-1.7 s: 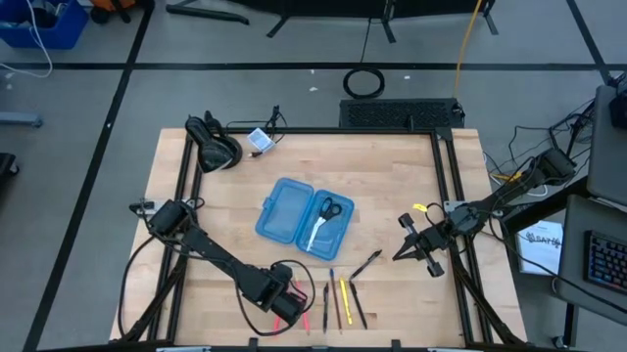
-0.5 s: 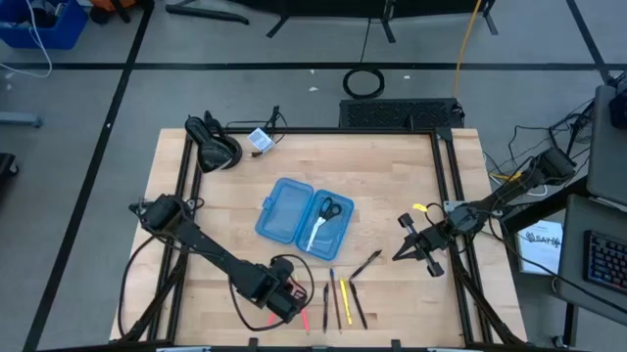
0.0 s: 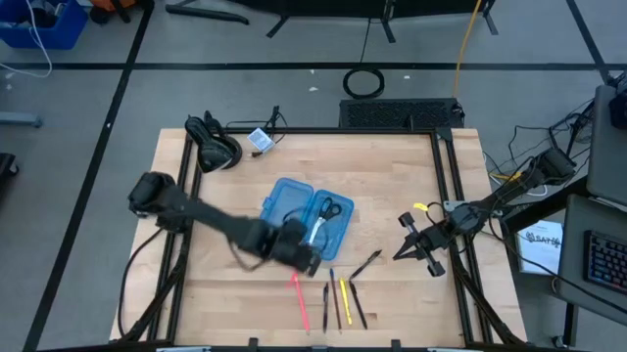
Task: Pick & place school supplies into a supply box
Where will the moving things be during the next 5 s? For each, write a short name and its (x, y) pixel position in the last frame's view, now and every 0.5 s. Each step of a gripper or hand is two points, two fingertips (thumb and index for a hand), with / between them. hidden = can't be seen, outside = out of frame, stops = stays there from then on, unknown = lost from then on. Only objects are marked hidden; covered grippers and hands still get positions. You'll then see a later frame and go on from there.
pink pen: (301, 265) (311, 242) (319, 224) stops
robot's left gripper: (307, 249)/(310, 250) (319, 201)/(321, 202) (328, 208)/(330, 209) (322, 207)/(328, 210) (321, 197)/(331, 206) (288, 205)/(288, 206) (287, 234)/(287, 234) (300, 254)/(300, 255) (311, 265)/(307, 271) (311, 274)/(297, 281) (308, 280)/(298, 284)

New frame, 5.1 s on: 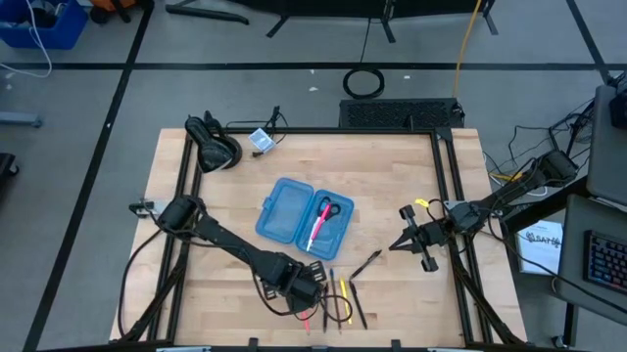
pink pencil: (302, 304) (307, 302) (307, 302) (305, 303) (309, 294) (312, 261) (313, 233) (315, 213) (318, 220) (321, 227) (323, 231)
robot's left gripper: (307, 282)/(298, 285) (305, 283)/(296, 287) (299, 287)/(293, 289) (297, 287)/(297, 287) (302, 281)/(301, 281) (307, 236)/(307, 237) (314, 190)/(314, 190) (319, 194)/(318, 194) (324, 214)/(323, 214) (325, 215)/(323, 214) (328, 205)/(321, 203)

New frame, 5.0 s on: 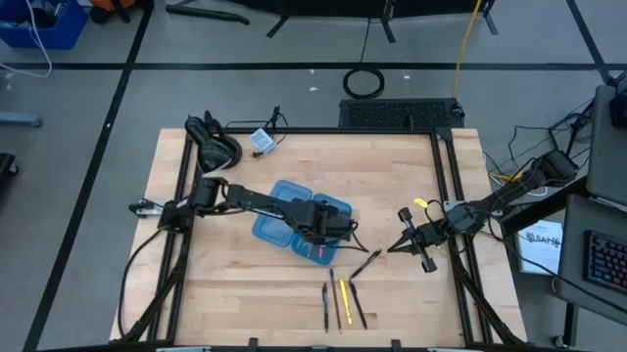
robot's left gripper: (328, 205)/(321, 203) (301, 207)/(300, 208) (273, 217)/(273, 217) (260, 236)/(260, 236) (251, 220)/(251, 221) (251, 214)/(251, 216) (253, 218)/(253, 219) (254, 214)/(254, 217) stops
robot's right gripper: (388, 251)/(388, 251) (388, 251)/(388, 251) (389, 250)/(389, 250) (385, 241)/(385, 241) (372, 233)/(372, 233) (336, 272)/(336, 272) (320, 273)/(320, 273) (313, 281)/(321, 277) (330, 272)/(336, 269) (328, 274)/(338, 270) (330, 278)/(341, 273)

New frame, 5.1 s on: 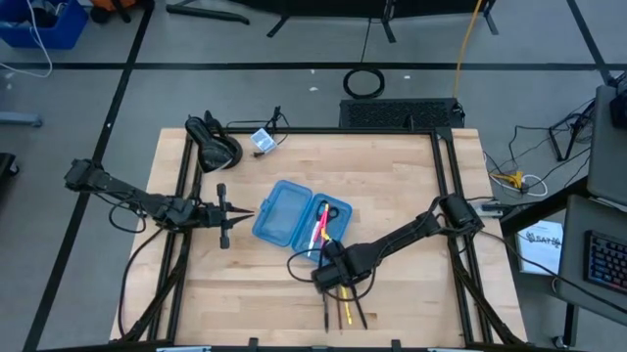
brown pencil: (338, 300) (344, 299) (346, 299) (346, 299) (344, 299) (334, 288) (324, 278) (316, 263) (313, 232) (313, 221) (313, 222)
robot's right gripper: (333, 277)/(343, 272) (334, 277)/(341, 274) (329, 273)/(337, 267) (328, 276)/(336, 271) (332, 280)/(338, 276) (331, 276)/(332, 276) (319, 270)/(319, 270) (309, 241)/(309, 241) (310, 197)/(311, 197) (318, 200)/(318, 200) (322, 200)/(323, 200)

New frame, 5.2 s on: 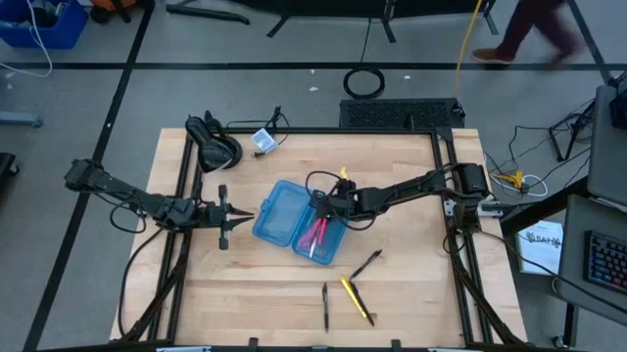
passerby's hand: outside outside outside (167, 86)/(175, 93) (14, 189)/(19, 198) outside outside outside outside outside outside
robot's left gripper: (254, 215)/(254, 217) (254, 215)/(254, 217) (254, 215)/(254, 217) (254, 215)/(254, 217) (254, 212)/(254, 215) (254, 210)/(254, 213) (251, 199)/(252, 201) (268, 203)/(268, 203) (316, 257)/(316, 257) (314, 280)/(314, 280) (335, 283)/(342, 287)
robot's right gripper: (324, 201)/(325, 201) (315, 200)/(317, 201) (309, 194)/(313, 195) (325, 195)/(327, 193) (360, 215)/(360, 214) (370, 240)/(370, 240) (384, 226)/(384, 226) (383, 234)/(383, 234) (390, 260)/(390, 260) stops

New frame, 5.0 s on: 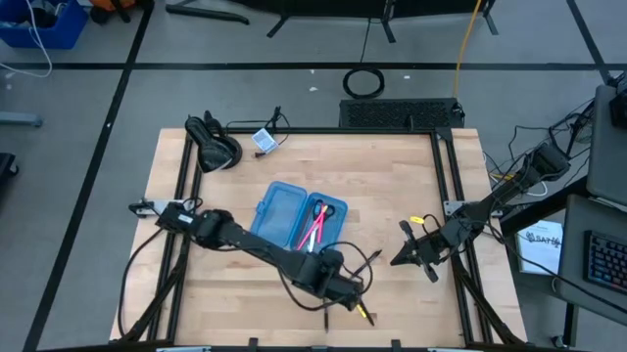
dark gray pen: (325, 307) (325, 307) (325, 307) (325, 307) hidden (326, 307) (324, 307) (321, 308) (318, 308) (314, 305) (312, 304)
robot's left gripper: (335, 283)/(342, 287) (331, 295)/(339, 298) (355, 300)/(361, 306) (342, 306)/(347, 309) (324, 298)/(325, 299) (326, 297)/(336, 301) (316, 289)/(330, 296) (313, 290)/(326, 296) (315, 291)/(318, 293) (316, 289)/(319, 291) (313, 284)/(317, 286)

